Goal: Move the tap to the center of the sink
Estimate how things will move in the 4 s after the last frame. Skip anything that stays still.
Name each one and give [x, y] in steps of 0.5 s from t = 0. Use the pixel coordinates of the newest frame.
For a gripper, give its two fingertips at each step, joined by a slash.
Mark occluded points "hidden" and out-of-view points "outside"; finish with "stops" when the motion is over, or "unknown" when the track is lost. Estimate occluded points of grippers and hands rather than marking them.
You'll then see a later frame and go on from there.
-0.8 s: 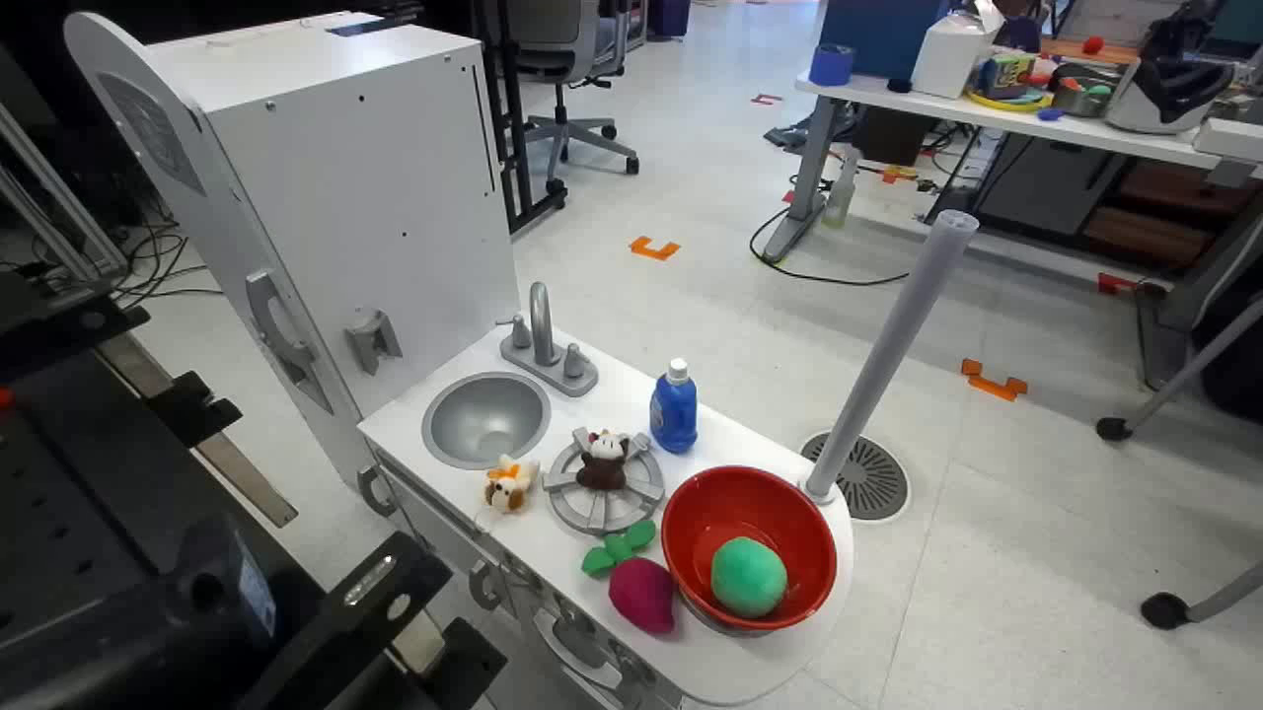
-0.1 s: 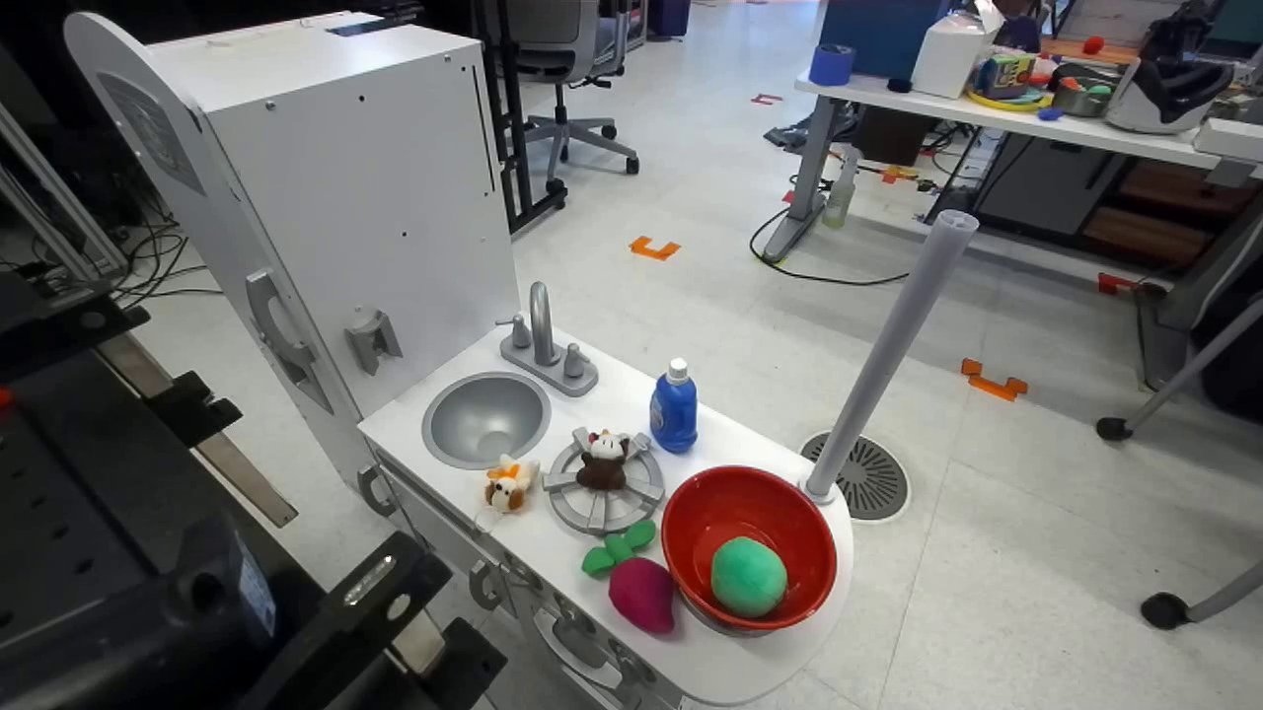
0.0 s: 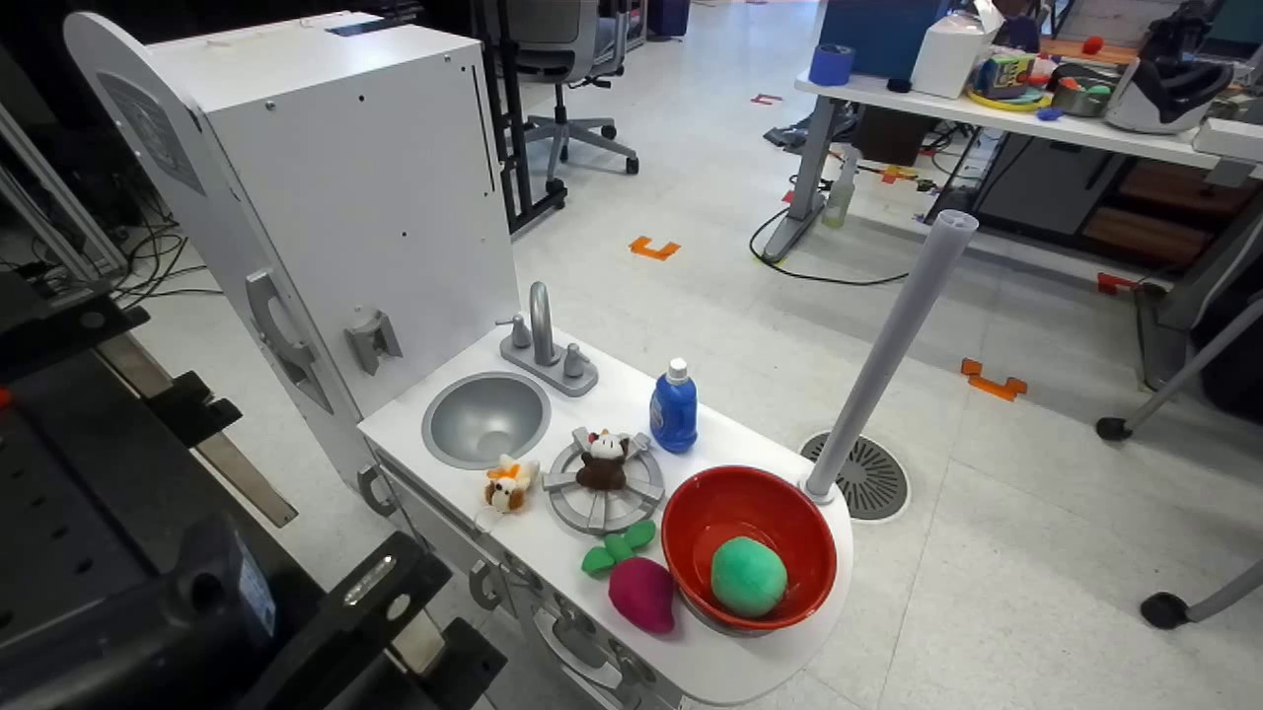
black robot gripper: outside outside [373, 65]/[503, 77] [515, 283]/[620, 293] [513, 363]/[602, 365] [495, 356]/[576, 344] [489, 372]/[569, 358] [445, 364]/[531, 354] [407, 379]/[496, 366]

